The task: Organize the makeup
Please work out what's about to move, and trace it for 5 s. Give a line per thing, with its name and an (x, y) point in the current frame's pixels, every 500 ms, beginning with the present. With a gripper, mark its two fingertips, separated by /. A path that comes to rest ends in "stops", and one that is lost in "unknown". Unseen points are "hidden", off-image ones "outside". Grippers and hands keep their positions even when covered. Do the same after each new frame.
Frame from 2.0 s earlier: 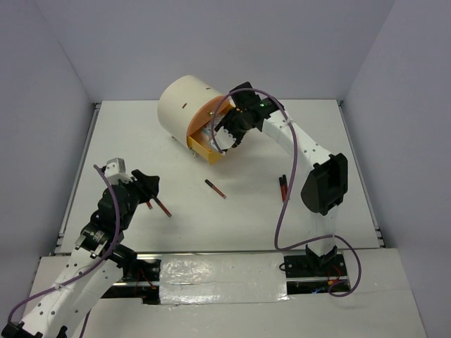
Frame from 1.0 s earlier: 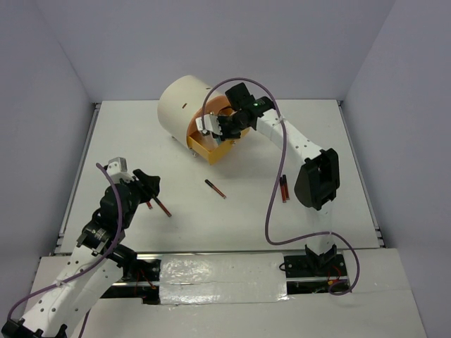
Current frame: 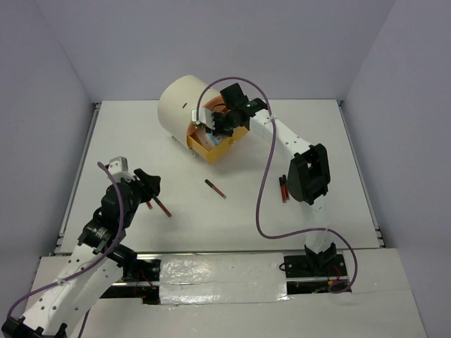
yellow drawer: (217, 134) (217, 134) (217, 134) (217, 134) (214, 132) (210, 130) (207, 128) stops
robot's right gripper: (212, 135)/(212, 135) (220, 121)/(221, 116) (245, 152)/(244, 152) (238, 148)/(238, 147) (230, 137)/(230, 135) (224, 132)/(223, 126) (217, 122)/(217, 117) (218, 121)/(218, 120) (221, 137)/(225, 131) (212, 145)/(219, 145) (210, 139)/(216, 142)

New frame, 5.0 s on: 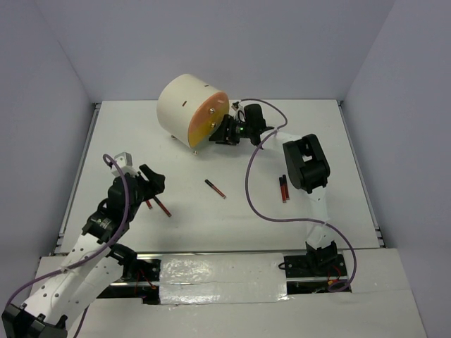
gray-green drawer: (209, 137) (209, 137) (213, 136) (219, 137) stops
red lip gloss with black cap: (161, 206) (161, 206) (161, 206) (161, 206) (161, 206) (161, 206) (161, 206) (164, 204) (186, 178) (213, 147) (223, 142)
robot's left gripper: (148, 181)/(163, 175) (149, 181)/(163, 175) (149, 179)/(163, 174) (150, 178)/(163, 172) (148, 189)/(161, 181) (150, 210)/(157, 204) (157, 209)/(165, 202) (164, 203)/(166, 202) (182, 183)/(184, 182) (212, 146)/(215, 147) (222, 133)/(228, 136)
robot's right gripper: (210, 139)/(216, 142) (210, 136)/(215, 139) (212, 137)/(214, 139) (230, 145)/(232, 147) (231, 147)/(240, 151) (238, 145)/(248, 140) (249, 158)/(256, 146) (251, 161)/(257, 148) (259, 157)/(263, 149) (267, 161)/(269, 157) (274, 162)/(279, 158)

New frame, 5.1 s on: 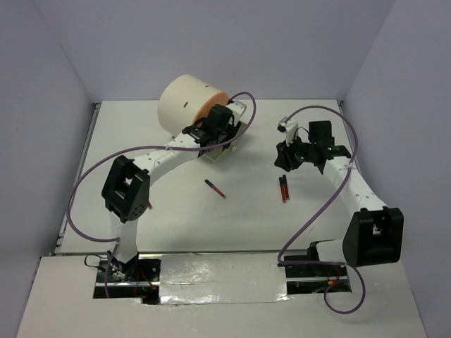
red lip gloss with black cap: (223, 142) (215, 146) (214, 146) (213, 146) (216, 143) (216, 143) (218, 140) (215, 145) hidden hidden (213, 146)
red lip gloss with black cap: (286, 187) (286, 187) (286, 187) (287, 187) (289, 187) (290, 184) (285, 159) hidden hidden hidden (212, 143)
robot's left gripper: (221, 132)/(229, 138) (222, 137)/(222, 137) (196, 154)/(205, 157) (175, 172)/(191, 173) (170, 172)/(187, 172) (168, 174)/(186, 173) (165, 178)/(183, 175) (163, 180)/(176, 176) (158, 182)/(172, 177) (155, 184)/(168, 179) (153, 191)/(153, 191)
robot's right gripper: (275, 164)/(281, 158) (281, 168)/(286, 164) (288, 185)/(294, 182) (286, 191)/(293, 188) (287, 192)/(294, 189) (290, 190)/(293, 189) (284, 164)/(286, 163) (239, 134)/(239, 131) (222, 137)/(220, 135) (223, 139)/(218, 127) (250, 133)/(253, 124)

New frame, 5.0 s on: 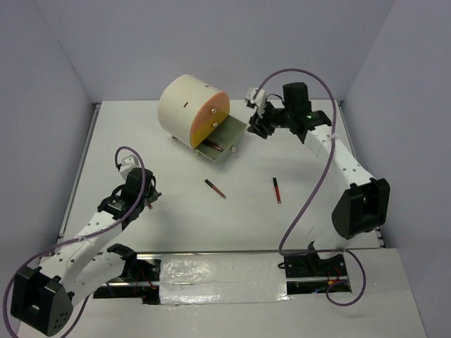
red lip gloss with black cap: (145, 198) (145, 198) (145, 198) (146, 196) (168, 178) (204, 150) hidden hidden (216, 142) stops
robot's left gripper: (154, 190)/(154, 190) (141, 198)/(151, 193) (140, 196)/(148, 191) (144, 192)/(146, 191) (163, 176)/(165, 175) (206, 146)/(208, 148) (226, 129)/(228, 131) (223, 131)/(229, 136) (209, 127)/(227, 138) (184, 155)/(206, 160) (164, 167)/(186, 165)
robot's right gripper: (247, 131)/(251, 120) (257, 162)/(264, 152) (263, 158)/(271, 149) (265, 157)/(273, 148) (267, 160)/(272, 154) (268, 162)/(272, 157) (270, 164)/(277, 157) (272, 164)/(279, 157) (276, 177)/(284, 170) (275, 186)/(284, 181) (273, 191)/(280, 188)

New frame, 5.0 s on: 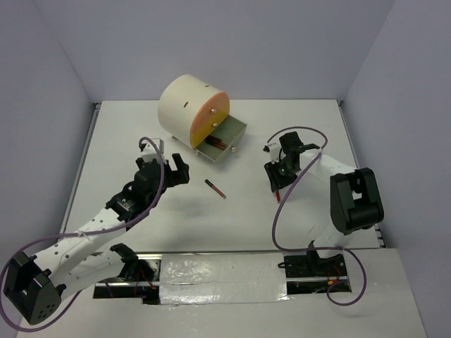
red lip gloss with black cap: (276, 190) (276, 190) (278, 190) (269, 168) (247, 136) (230, 122) (211, 148) (214, 146) (214, 146) hidden (214, 146)
robot's left gripper: (164, 167)/(187, 165) (161, 168)/(183, 164) (162, 169)/(183, 164) (165, 170)/(186, 165) (172, 174)/(192, 168) (174, 175)/(192, 169) (176, 177)/(194, 171) (186, 176)/(187, 176) (170, 183)/(185, 177) (163, 185)/(178, 178) (161, 187)/(176, 180)
robot's right gripper: (273, 191)/(280, 188) (274, 193)/(281, 190) (278, 192)/(281, 190) (274, 183)/(276, 182) (245, 129)/(246, 129) (228, 124)/(230, 125) (224, 128)/(231, 131) (223, 142)/(227, 137) (217, 191)/(221, 182) stops

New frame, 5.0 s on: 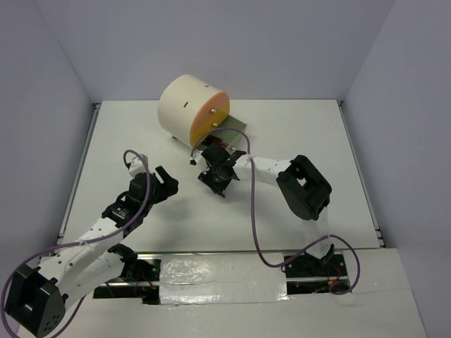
gray-green drawer: (221, 138) (221, 138) (221, 138) (221, 138) (221, 138) (221, 138) (221, 138) (221, 138) (221, 138) (220, 138) (213, 133)
red lip gloss with black cap: (215, 189) (214, 191) (213, 178) hidden hidden (221, 137) (221, 137) (221, 137) (221, 137) (221, 137) hidden
robot's left gripper: (161, 187)/(176, 180) (160, 187)/(175, 181) (162, 188)/(177, 182) (164, 189)/(179, 183) (163, 189)/(178, 182) (178, 181)/(181, 180) (223, 160)/(223, 160) (238, 160)/(238, 160) (233, 159)/(233, 159) (228, 154)/(228, 154) (216, 140)/(223, 144)
robot's right gripper: (215, 192)/(220, 186) (215, 194)/(216, 192) (217, 178)/(217, 175) (223, 145)/(222, 143) (221, 145)/(218, 135) (226, 135)/(227, 124) (260, 134)/(260, 134) (290, 133)/(290, 133) (292, 133)/(292, 133) stops

